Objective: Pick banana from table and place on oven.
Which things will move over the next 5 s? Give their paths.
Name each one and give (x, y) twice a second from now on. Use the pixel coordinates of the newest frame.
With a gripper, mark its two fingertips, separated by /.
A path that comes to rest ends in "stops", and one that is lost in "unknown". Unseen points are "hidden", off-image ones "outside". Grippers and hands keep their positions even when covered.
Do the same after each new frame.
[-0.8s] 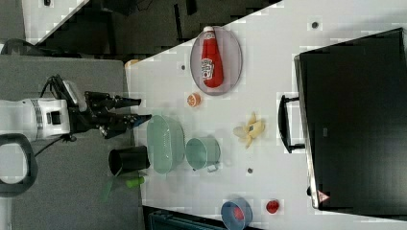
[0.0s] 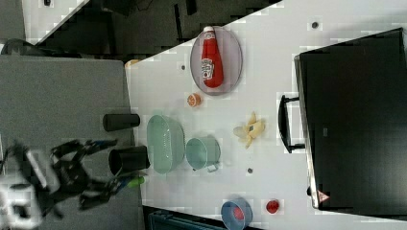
plush peeled banana: (251, 130) (251, 130) (251, 130) (250, 130) (249, 131) (248, 131) (242, 129) (229, 122) (216, 116) (289, 127) (370, 139)
black two-finger gripper: (117, 142)/(132, 179) (182, 126)/(198, 150) (208, 125)/(223, 146) (227, 125)/(240, 143) (230, 127)/(240, 141) (232, 129)/(240, 139) (227, 127)/(234, 135) (209, 120)/(219, 130) (192, 113)/(203, 125) (261, 120)/(272, 139) (333, 128)/(345, 155)

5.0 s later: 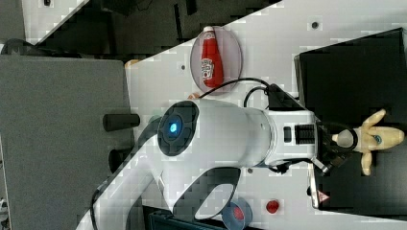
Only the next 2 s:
plush peeled banana: (370, 139) (369, 135) (368, 131) stops
black two-finger gripper: (339, 128)/(350, 154) (265, 130)/(283, 157) (191, 131)/(215, 159) (148, 126)/(169, 156) (115, 120)/(129, 151)

